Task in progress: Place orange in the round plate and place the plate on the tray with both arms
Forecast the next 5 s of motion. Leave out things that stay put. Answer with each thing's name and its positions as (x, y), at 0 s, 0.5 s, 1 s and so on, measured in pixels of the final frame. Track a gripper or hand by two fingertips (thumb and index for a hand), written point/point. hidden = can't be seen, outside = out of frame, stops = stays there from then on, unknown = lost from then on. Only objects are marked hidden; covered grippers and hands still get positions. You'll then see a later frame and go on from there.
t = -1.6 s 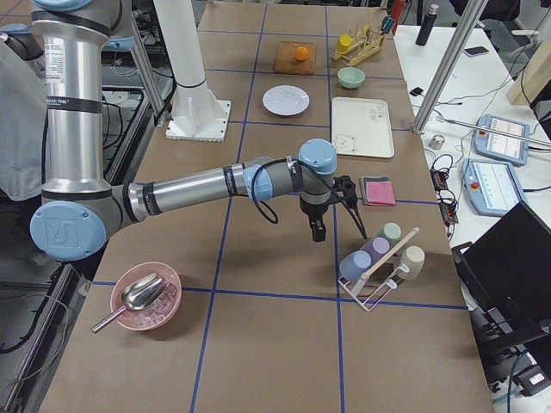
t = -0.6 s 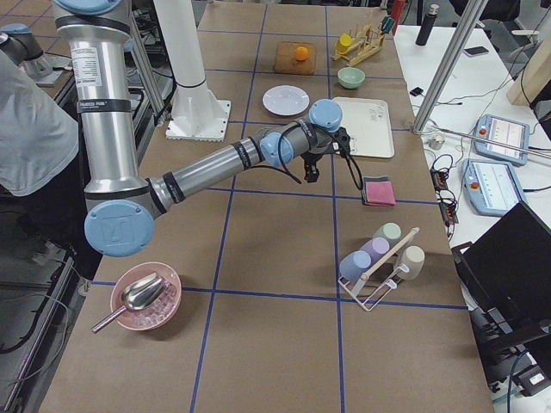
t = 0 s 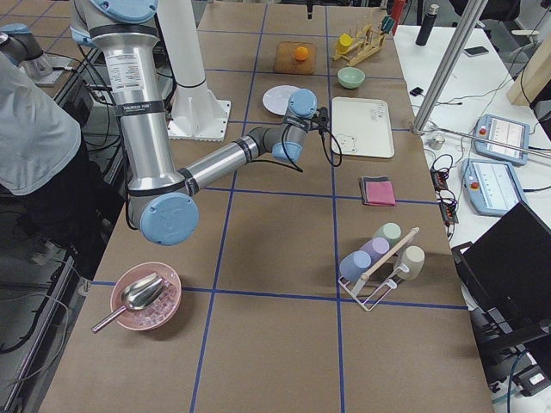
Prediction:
robot's left gripper: (309, 13)/(308, 20) (307, 28)/(308, 35) (303, 42)/(304, 50) (300, 47)/(301, 56) (299, 47)/(300, 56) (299, 51)/(301, 60) (301, 54)/(302, 61) (305, 56)/(307, 63) (300, 71)/(303, 79) (291, 85)/(294, 93) (288, 93)/(290, 102)
robot's right gripper: (292, 120)/(292, 143) (286, 101)/(283, 122) (278, 91)/(275, 112) (275, 91)/(273, 112) (273, 91)/(271, 112) (273, 92)/(271, 113) (272, 92)/(270, 113) (273, 90)/(271, 111) (277, 96)/(275, 116) (283, 100)/(280, 119) (287, 101)/(285, 120)

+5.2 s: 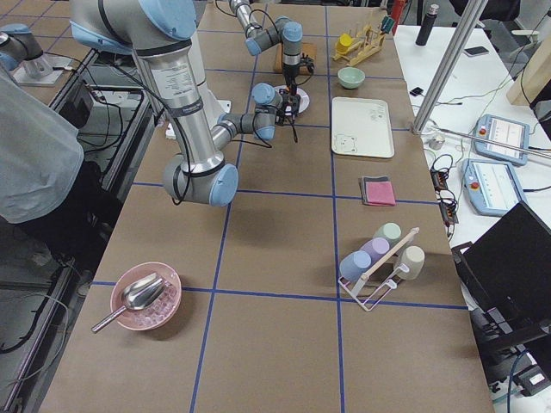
orange: hidden hidden (292, 95) (292, 95) (292, 95) (298, 88) (304, 80) (319, 78) (348, 85) (359, 93) (361, 102)
white round plate: (286, 101) (286, 101) (286, 101) (286, 101) (286, 101) (293, 92) (300, 83) (315, 80) (343, 86) (354, 94) (355, 103)
robot's left gripper: (288, 94)/(291, 103) (290, 90)/(293, 99) (296, 75)/(298, 84) (304, 59)/(305, 68) (309, 52)/(309, 60) (312, 49)/(311, 57) (321, 33)/(319, 42) (326, 21)/(322, 30) stops
robot's right gripper: (288, 101)/(285, 120) (289, 102)/(285, 120) (287, 101)/(284, 119) (285, 100)/(282, 118) (284, 96)/(281, 112) (284, 96)/(284, 98) (289, 88)/(289, 89) (309, 74)/(309, 75) (335, 85)/(334, 86) (343, 96)/(342, 96) (344, 109)/(343, 110)

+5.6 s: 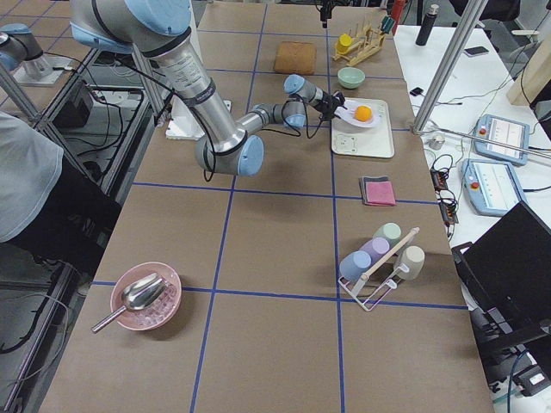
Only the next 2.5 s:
human hand: outside outside outside outside (82, 225)/(90, 229) (56, 277)/(66, 281)
robot's left gripper: (328, 21)/(323, 29) (328, 19)/(324, 28) (328, 7)/(322, 16) outside/(319, 3) outside/(316, 2) outside
robot's right gripper: (345, 110)/(340, 118) (338, 110)/(331, 127) (349, 120)/(344, 140) (349, 140)/(349, 162) (338, 176)/(345, 197) (300, 216)/(302, 241)

